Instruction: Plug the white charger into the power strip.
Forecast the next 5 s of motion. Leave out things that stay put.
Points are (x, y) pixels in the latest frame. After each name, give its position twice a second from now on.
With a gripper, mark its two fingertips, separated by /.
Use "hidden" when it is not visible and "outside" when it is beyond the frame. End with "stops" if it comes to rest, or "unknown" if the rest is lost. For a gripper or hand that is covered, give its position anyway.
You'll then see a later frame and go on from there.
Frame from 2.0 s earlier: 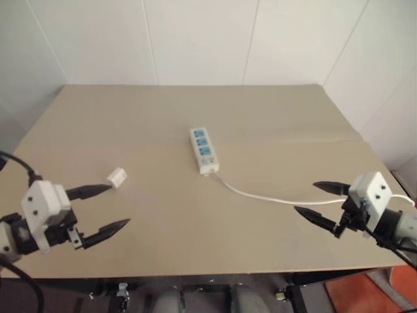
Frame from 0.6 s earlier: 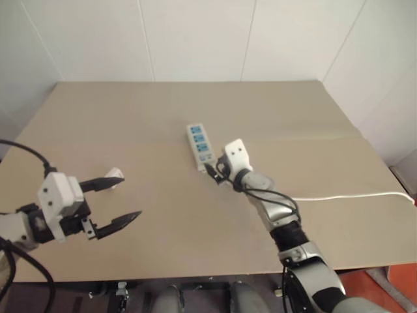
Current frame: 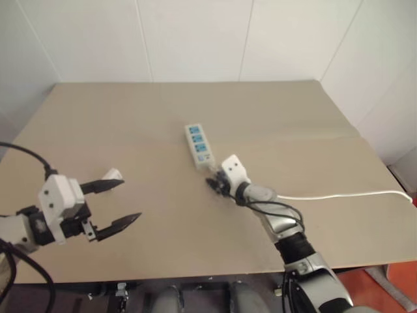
white power strip with blue sockets: (199, 147) (202, 171) (206, 182) (206, 182) (206, 182) (204, 181) (199, 181) (198, 188) (196, 209) (192, 213) (191, 214)
left gripper: (125, 181)/(142, 213) (126, 181)/(143, 212) (129, 179)/(145, 211) (132, 179)/(147, 211) (132, 178)/(147, 210) (132, 175)/(148, 207) (134, 175)/(149, 207) (129, 170)/(146, 201) (123, 150)/(142, 175) (105, 124)/(131, 139) (87, 156)/(121, 167)
right gripper: (213, 175)/(206, 179) (229, 194)/(225, 198) (237, 194)/(229, 211) (234, 177)/(216, 192) (221, 179)/(202, 194) (223, 185)/(203, 199) (218, 183)/(199, 196) (220, 185)/(205, 202) (217, 196)/(211, 221) (212, 199)/(208, 225) (211, 200)/(207, 226)

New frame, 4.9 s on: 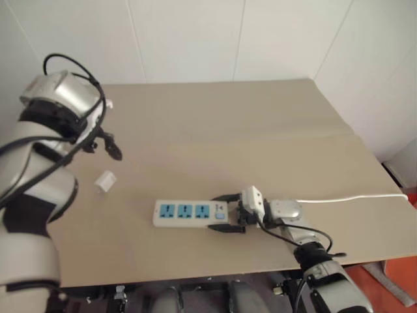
white charger: (105, 182) (106, 183) (108, 181) (116, 173) (137, 146) (190, 146) (198, 186) (196, 196) (200, 204) (204, 211) (206, 210)
left gripper: (87, 149)/(121, 160) (87, 183)/(118, 192) (94, 178)/(124, 186) (107, 169)/(131, 176) (135, 137)/(149, 141) (195, 131)/(202, 139) (207, 174)/(209, 186) (206, 185)/(207, 197) (210, 192)/(211, 204) (213, 199)/(214, 210) (215, 199)/(216, 210)

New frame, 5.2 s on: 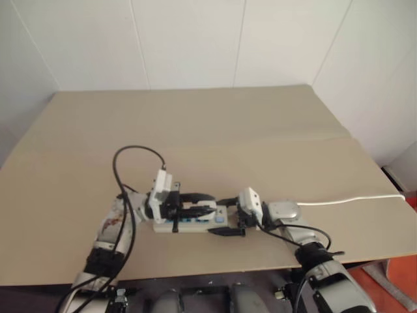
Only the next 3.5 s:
white power strip with blue sockets: (190, 219) (191, 219) (192, 220) (192, 220) (192, 220) (192, 220) (199, 219) (199, 217)
white charger: (207, 210) (205, 212) (206, 215) (201, 217) (202, 217) (203, 217) (211, 216) (212, 215)
left gripper: (216, 198)/(217, 209) (215, 201)/(215, 212) (215, 204)/(216, 215) (211, 208)/(211, 220) (209, 206)/(209, 225) (207, 202)/(207, 231) (165, 195)/(163, 228) (117, 201)/(120, 233)
right gripper: (210, 204)/(207, 230) (211, 204)/(207, 230) (212, 205)/(208, 230) (211, 205)/(207, 231) (211, 205)/(207, 231) (211, 205)/(207, 231) (237, 204)/(234, 231) (304, 198)/(295, 224)

